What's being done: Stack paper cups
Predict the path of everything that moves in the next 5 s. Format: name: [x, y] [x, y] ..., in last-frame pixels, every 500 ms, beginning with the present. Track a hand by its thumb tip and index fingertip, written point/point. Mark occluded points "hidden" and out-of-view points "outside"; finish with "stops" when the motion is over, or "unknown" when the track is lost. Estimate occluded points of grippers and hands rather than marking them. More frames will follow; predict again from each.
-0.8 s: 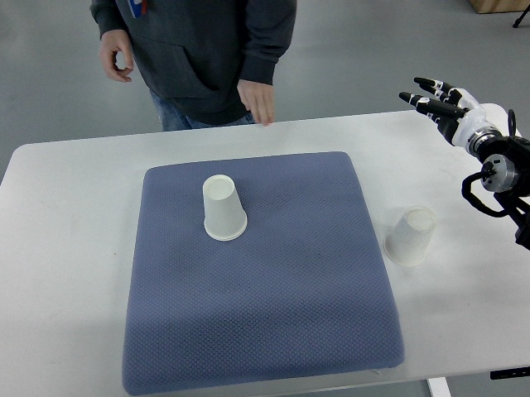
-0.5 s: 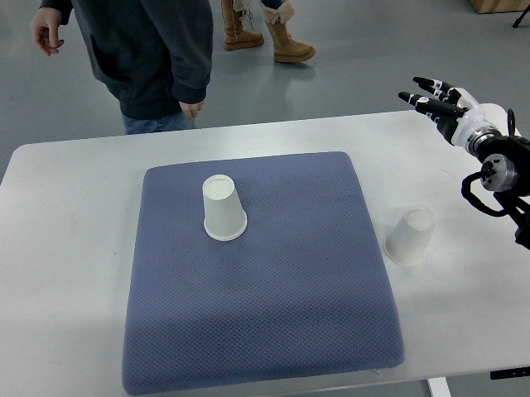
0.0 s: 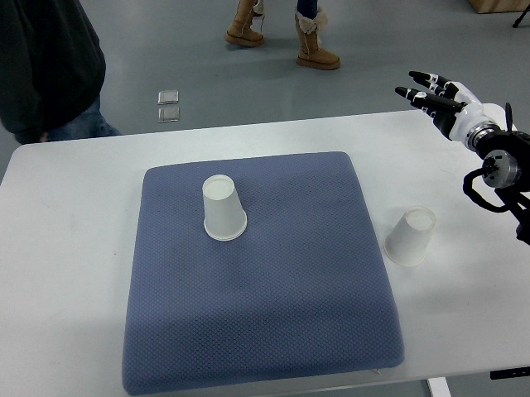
white paper cup: [410, 237] [410, 237] [410, 237] [410, 237] [410, 237] [410, 237] [412, 236] [416, 233] [408, 207] [369, 90] [259, 111]
white and black robot hand: [396, 89]/[410, 74] [398, 80]/[412, 62] [403, 100]/[402, 70] [407, 142]/[389, 105] [411, 224]/[378, 197] [423, 239]/[390, 216] [433, 241]/[402, 220] [430, 238]/[404, 218] [416, 211]/[395, 193] [381, 93]/[357, 72] [268, 114]/[239, 96]

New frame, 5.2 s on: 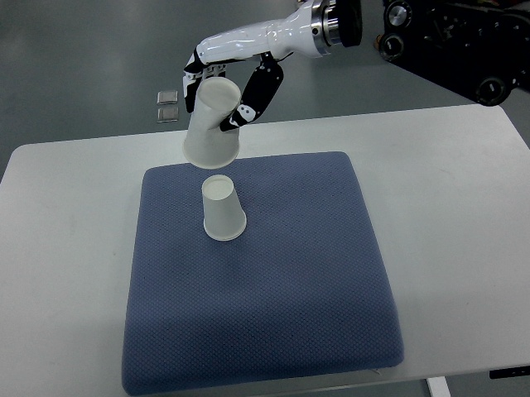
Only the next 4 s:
white paper cup: [212, 125] [194, 174] [205, 171] [218, 171] [222, 171] [219, 173] [222, 196] [224, 205] [224, 205]
white and black robot hand: [221, 127]/[190, 111] [198, 177]/[168, 166] [208, 175]/[180, 164] [220, 174]/[192, 165] [224, 175]/[197, 165] [222, 173]/[194, 162] [230, 177]/[195, 163] [247, 111]/[212, 85] [339, 64]/[331, 33]

